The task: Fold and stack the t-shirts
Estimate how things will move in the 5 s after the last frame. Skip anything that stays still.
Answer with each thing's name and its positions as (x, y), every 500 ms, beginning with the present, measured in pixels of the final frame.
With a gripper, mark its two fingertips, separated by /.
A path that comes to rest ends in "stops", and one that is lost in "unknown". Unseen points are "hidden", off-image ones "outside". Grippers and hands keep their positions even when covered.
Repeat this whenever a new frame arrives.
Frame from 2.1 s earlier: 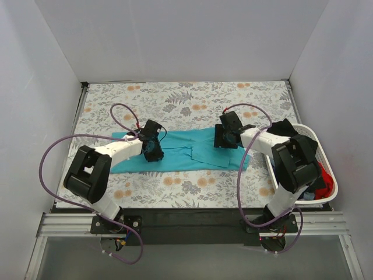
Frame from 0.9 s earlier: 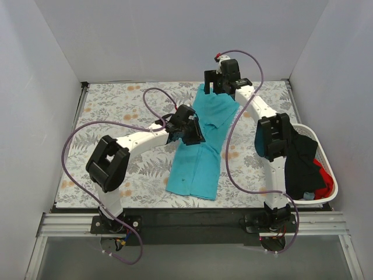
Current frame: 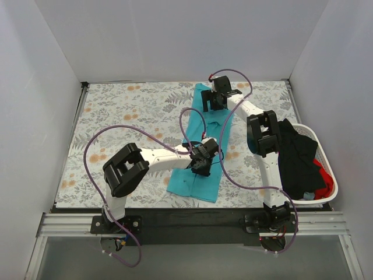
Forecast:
robot's left gripper: (202, 174)/(206, 175) (208, 176)/(213, 177) (200, 159)/(207, 159) (192, 174)/(196, 174) (196, 180)/(201, 180) (189, 160)/(194, 159) (185, 119)/(191, 117) (190, 114)/(193, 114) (192, 113)/(194, 112) (189, 109)/(189, 109) (181, 105)/(186, 103)
robot's right gripper: (205, 110)/(220, 108) (205, 108)/(219, 105) (207, 103)/(222, 101) (202, 121)/(211, 119) (202, 129)/(212, 126) (205, 115)/(216, 113) (211, 133)/(219, 132) (216, 145)/(224, 145) (214, 162)/(224, 161) (204, 176)/(215, 174) (204, 180)/(214, 178)

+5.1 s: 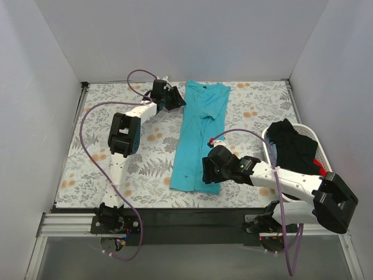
teal t-shirt: (201, 138) (201, 138) (201, 138) (201, 138) (201, 138) (202, 141) (204, 142) (204, 131) (204, 125) stops
robot's left gripper: (180, 106)/(185, 103) (163, 134)/(167, 131) (166, 175)/(171, 173) (165, 185)/(170, 182) (170, 185)/(174, 183) (177, 190)/(179, 190) (183, 186)/(184, 185) (188, 147)/(189, 147) (189, 130)/(190, 130) (184, 125)/(187, 124) (181, 119)/(183, 119)
robot's right gripper: (203, 179)/(213, 177) (214, 187)/(222, 187) (218, 192)/(227, 194) (214, 188)/(222, 191) (213, 189)/(218, 190) (219, 192)/(219, 192) (221, 192)/(221, 192) (220, 148)/(220, 148) (222, 135)/(222, 135) (223, 128)/(223, 128) (219, 124)/(226, 124)

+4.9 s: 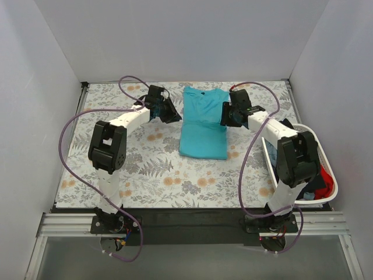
robot's left gripper: (180, 120)/(182, 119) (192, 121)/(193, 120) (188, 122)/(189, 121) (186, 120)/(189, 119) (184, 120)/(186, 119) (181, 148)/(182, 147) (179, 150)/(180, 150) (181, 142)/(182, 142) (185, 156)/(185, 155) (180, 154)/(184, 151) (176, 154)/(182, 151)
robot's right gripper: (221, 123)/(228, 124) (215, 129)/(220, 129) (221, 126)/(225, 126) (221, 124)/(226, 124) (217, 125)/(224, 126) (218, 155)/(224, 156) (220, 155)/(225, 156) (221, 155)/(226, 156) (221, 156)/(226, 157) (223, 155)/(231, 157) (223, 156)/(230, 157)

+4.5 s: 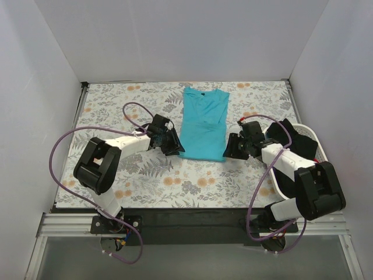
teal t-shirt: (204, 125) (204, 125) (204, 125) (203, 128) (199, 147) (198, 148) (198, 139) (198, 135) (196, 131) stops
robot's left gripper: (179, 153)/(184, 151) (176, 155)/(182, 152) (179, 154)/(181, 153) (180, 158)/(182, 157) (176, 181)/(178, 180) (175, 177)/(177, 176) (179, 143)/(181, 143) (179, 126)/(180, 126) (177, 110)/(178, 109) (164, 103)/(168, 98) (181, 110)/(183, 108)
robot's right gripper: (224, 155)/(232, 156) (222, 156)/(230, 157) (221, 159)/(226, 160) (224, 162)/(224, 162) (222, 186)/(222, 186) (224, 175)/(224, 175) (224, 143)/(224, 143) (219, 126)/(219, 126) (217, 110)/(218, 110) (215, 105)/(224, 106) (212, 112)/(215, 113)

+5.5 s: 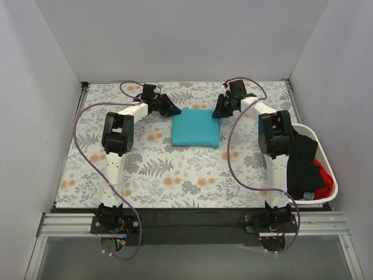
teal t-shirt: (196, 128) (196, 127) (196, 127) (196, 127) (195, 127) (182, 120) (153, 111) (138, 104) (124, 100) (114, 98) (109, 97)
robot's left gripper: (179, 113)/(180, 112) (175, 109)/(180, 104) (163, 105)/(170, 99) (168, 126)/(177, 122) (175, 126)/(180, 124) (166, 118)/(167, 118) (134, 109)/(135, 109) (116, 101)/(117, 101) (100, 100)/(101, 99) (92, 99)/(93, 98) (89, 95)/(90, 95)
robot's right gripper: (213, 116)/(216, 117) (213, 113)/(217, 114) (217, 99)/(224, 101) (218, 116)/(225, 118) (218, 122)/(226, 123) (220, 126)/(227, 126) (219, 131)/(225, 131) (219, 140)/(225, 140) (220, 148)/(226, 148) (217, 149)/(223, 149) (215, 149)/(221, 149)

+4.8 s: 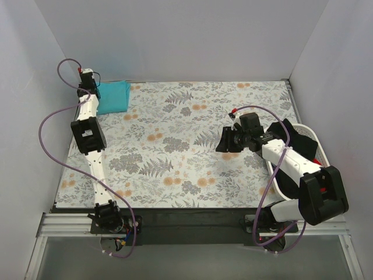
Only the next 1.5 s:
robot's left gripper: (90, 98)/(91, 98) (86, 94)/(94, 92) (88, 95)/(100, 86) (141, 116)/(155, 107)
robot's right gripper: (216, 149)/(222, 149) (214, 149)/(220, 149) (214, 144)/(222, 143) (219, 138)/(229, 136)

